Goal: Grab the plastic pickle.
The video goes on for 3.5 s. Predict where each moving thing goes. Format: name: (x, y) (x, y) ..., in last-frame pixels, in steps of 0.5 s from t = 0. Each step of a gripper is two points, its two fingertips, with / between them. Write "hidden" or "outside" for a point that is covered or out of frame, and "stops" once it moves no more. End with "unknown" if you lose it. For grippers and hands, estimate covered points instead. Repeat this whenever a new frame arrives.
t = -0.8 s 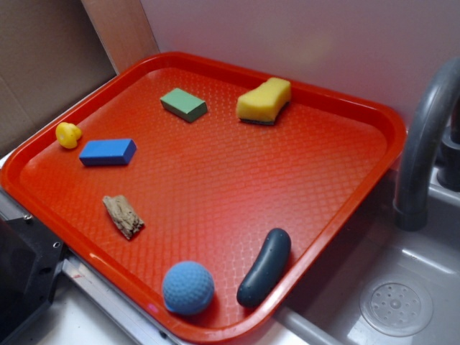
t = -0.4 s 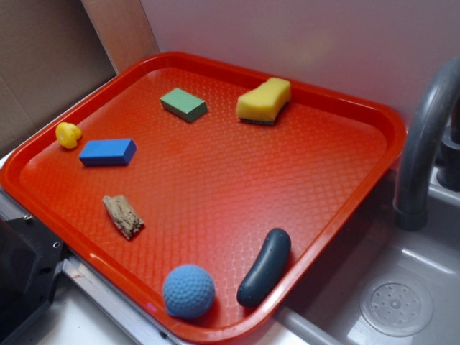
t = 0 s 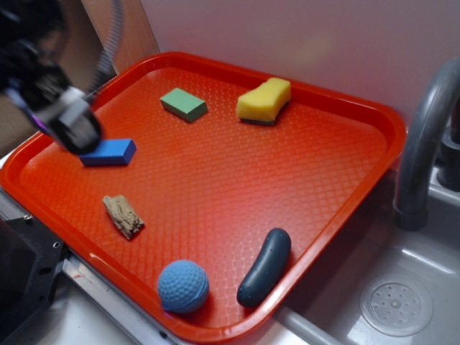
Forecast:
dark green plastic pickle: (266, 268) (266, 268) (266, 268) (259, 265) (249, 259) (240, 252) (144, 130) (80, 42)
robot's right gripper: (57, 122)/(79, 135) (198, 187)/(228, 211) (232, 221)/(269, 255) (256, 252)/(294, 294) (240, 248)/(263, 280) (235, 257)/(251, 284) (154, 132)/(164, 154) (80, 29)/(97, 38)

